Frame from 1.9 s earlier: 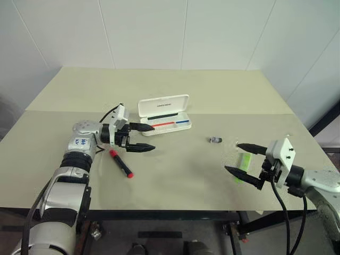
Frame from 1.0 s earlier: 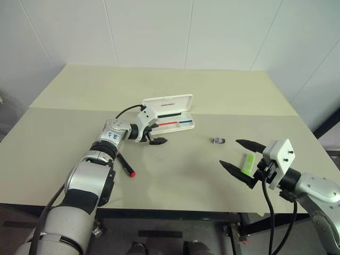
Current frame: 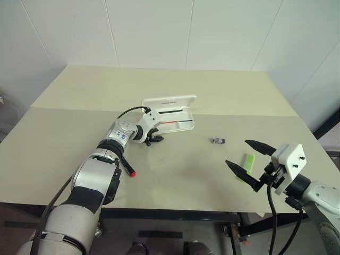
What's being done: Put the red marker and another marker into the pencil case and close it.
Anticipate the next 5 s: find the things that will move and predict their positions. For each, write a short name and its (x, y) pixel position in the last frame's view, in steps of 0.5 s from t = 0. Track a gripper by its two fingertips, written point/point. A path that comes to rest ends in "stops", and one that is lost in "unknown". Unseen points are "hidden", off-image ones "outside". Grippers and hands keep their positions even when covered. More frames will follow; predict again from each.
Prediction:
white pencil case: (168, 114) (164, 112) (171, 112) (172, 136) (175, 145) (177, 149) stops
left gripper: (159, 130)/(164, 138) (160, 131)/(162, 134) (163, 134)/(164, 136) (157, 155)/(158, 158) (161, 163)/(161, 169) (169, 163)/(167, 177) (166, 148)/(166, 173) (150, 125)/(161, 144) (127, 142)/(140, 150) (104, 159)/(120, 157) (111, 161)/(123, 157)
right gripper: (244, 141)/(225, 160) (245, 139)/(226, 158) (244, 139)/(226, 158) (243, 140)/(226, 160) (243, 141)/(226, 162) (243, 143)/(226, 163) (247, 148)/(227, 162) (245, 151)/(224, 163) (233, 145)/(218, 160) (220, 139)/(211, 158) (220, 139)/(211, 158)

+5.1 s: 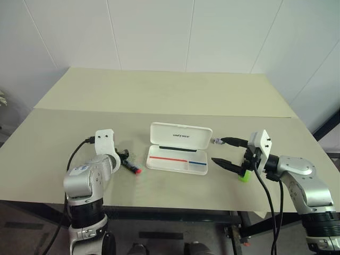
black marker with red cap: (126, 163) (115, 169) (123, 164) (131, 148) (163, 142) (174, 146) (177, 155) stops
left gripper: (112, 161)/(124, 157) (113, 157)/(119, 155) (127, 146)/(134, 147) (152, 137)/(155, 142) (186, 139)/(185, 145) (196, 145)/(196, 151) (199, 145)/(196, 160) (192, 138)/(187, 162) (181, 131)/(172, 159) (164, 127)/(159, 153) (154, 123)/(153, 149)
right gripper: (220, 139)/(211, 158) (221, 138)/(211, 157) (222, 138)/(211, 156) (228, 140)/(216, 158) (235, 153)/(226, 176) (242, 155)/(230, 177) (245, 156)/(232, 177) (251, 155)/(233, 170) (260, 154)/(235, 157) (255, 157)/(237, 159) (248, 161)/(240, 162)

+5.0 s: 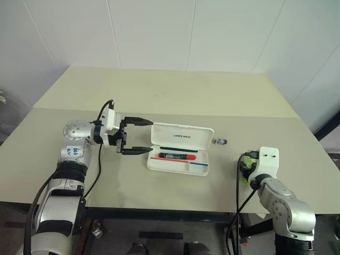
white pencil case: (180, 149) (178, 149) (175, 149) (174, 148) (174, 148) (174, 148) (175, 148) (175, 148) (174, 148) (173, 148) (170, 148)
black marker with red cap: (177, 156) (175, 156) (173, 156) (172, 156) (171, 156) (171, 156) (173, 156) (173, 156) (172, 156) (171, 155) (167, 155)
green highlighter: (247, 169) (258, 158) (220, 154) (177, 156) (167, 159) (165, 162) (166, 165) (166, 165) (165, 165) (164, 165) (161, 165)
small purple-grey eraser: (220, 141) (218, 141) (216, 140) hidden hidden hidden hidden (216, 139) (215, 139) (214, 138) (211, 137)
left gripper: (154, 123)/(153, 149) (153, 123)/(153, 149) (141, 122)/(143, 147) (130, 124)/(133, 148) (124, 130)/(127, 153) (125, 130)/(128, 153) (129, 130)/(131, 153) (135, 120)/(139, 143) (143, 117)/(147, 140) (136, 119)/(140, 144) (135, 122)/(137, 148)
right gripper: (248, 161)/(240, 162) (260, 152)/(252, 155) (217, 149)/(213, 157) (173, 151)/(170, 161) (160, 151)/(159, 164) (156, 148)/(155, 167) (155, 147)/(156, 172) (226, 140)/(215, 161) (249, 121)/(233, 136) (223, 131)/(215, 144) (218, 133)/(209, 145)

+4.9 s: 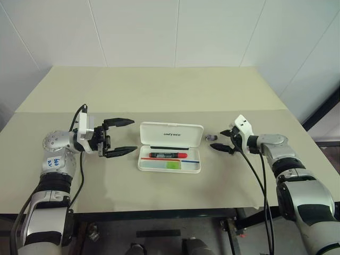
small purple-grey eraser: (211, 138) (209, 137) (207, 137) (207, 137) (208, 138) (214, 124) (205, 135) (192, 158) (191, 163) (192, 165) (193, 166)
left gripper: (135, 122)/(138, 147) (133, 123)/(135, 149) (133, 123)/(136, 149) (136, 123)/(138, 150) (138, 124)/(140, 150) (141, 122)/(144, 148) (139, 127)/(140, 151) (135, 131)/(136, 154) (135, 132)/(136, 155) (137, 132)/(138, 155) (137, 120)/(140, 143)
right gripper: (219, 132)/(210, 145) (215, 133)/(205, 145) (210, 136)/(201, 148) (210, 137)/(204, 145) (209, 138)/(207, 142) (216, 124)/(215, 127) (209, 135)/(207, 139) (195, 157)/(195, 162) (195, 161)/(194, 166) (193, 157)/(193, 172) (196, 133)/(191, 158)

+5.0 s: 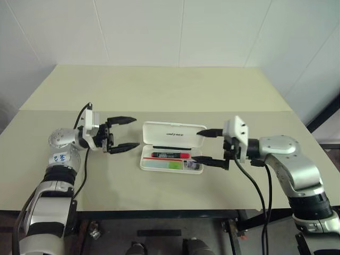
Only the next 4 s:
white pencil case: (173, 148) (175, 148) (176, 148) (178, 148) (178, 153) (177, 158) stops
left gripper: (137, 120)/(140, 143) (142, 113)/(145, 127) (144, 112)/(144, 116) (151, 119)/(151, 122) (160, 128)/(160, 130) (162, 146)/(162, 148) (166, 139)/(166, 141) (171, 125)/(171, 127) (147, 121)/(149, 136)
right gripper: (196, 133)/(191, 158) (217, 132)/(209, 156) (224, 132)/(214, 156) (227, 136)/(218, 159) (230, 142)/(223, 167) (231, 141)/(223, 166) (229, 142)/(222, 167) (227, 143)/(221, 169) (226, 143)/(222, 168)

